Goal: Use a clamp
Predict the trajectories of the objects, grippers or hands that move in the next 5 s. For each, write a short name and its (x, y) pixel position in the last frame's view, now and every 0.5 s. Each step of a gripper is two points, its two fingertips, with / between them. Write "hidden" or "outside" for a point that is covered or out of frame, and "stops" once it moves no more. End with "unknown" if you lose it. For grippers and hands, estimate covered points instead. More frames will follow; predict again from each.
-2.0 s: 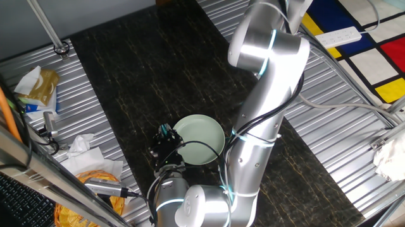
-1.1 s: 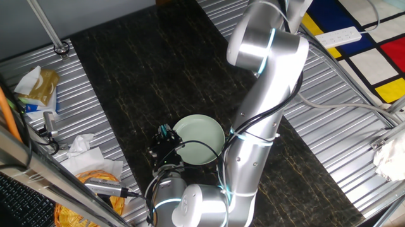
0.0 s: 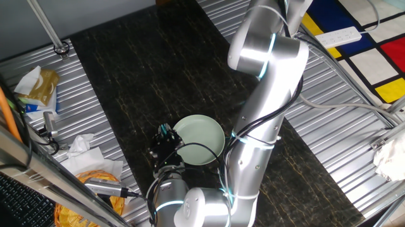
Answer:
teal clip: (164, 130) (162, 123) (165, 120) (168, 123) (170, 127) (174, 128) (180, 127) (183, 130) (186, 132) (186, 139) (187, 144)
gripper: (165, 126)/(162, 127) (164, 118)/(161, 119) (166, 118)/(163, 119) (167, 120)/(163, 121) (170, 121)/(166, 122) (175, 123)/(171, 124) (178, 125)/(175, 126) (181, 125)/(178, 127) (184, 131)/(181, 133) (184, 140)/(181, 142) (184, 141)/(181, 143)

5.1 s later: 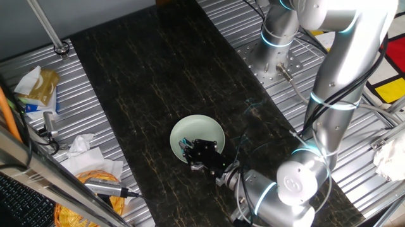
teal clip: (187, 144) (185, 146) (184, 148) (182, 150) (181, 152) (180, 152) stops
gripper: (184, 141)/(181, 143) (183, 144)/(180, 146) (182, 146)/(180, 148) (182, 148)/(179, 150) (181, 149)/(178, 151) (180, 149)/(177, 151) stops

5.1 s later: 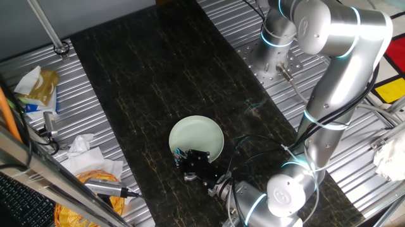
gripper: (178, 151)/(175, 153) (178, 151)/(175, 153) (177, 151)/(175, 153) (178, 151)/(175, 154) (177, 151)/(175, 153) (178, 151)/(174, 155) (178, 151)/(174, 154) (179, 151)/(174, 155) (181, 152)/(172, 158) (182, 150)/(174, 157) (188, 144)/(179, 151)

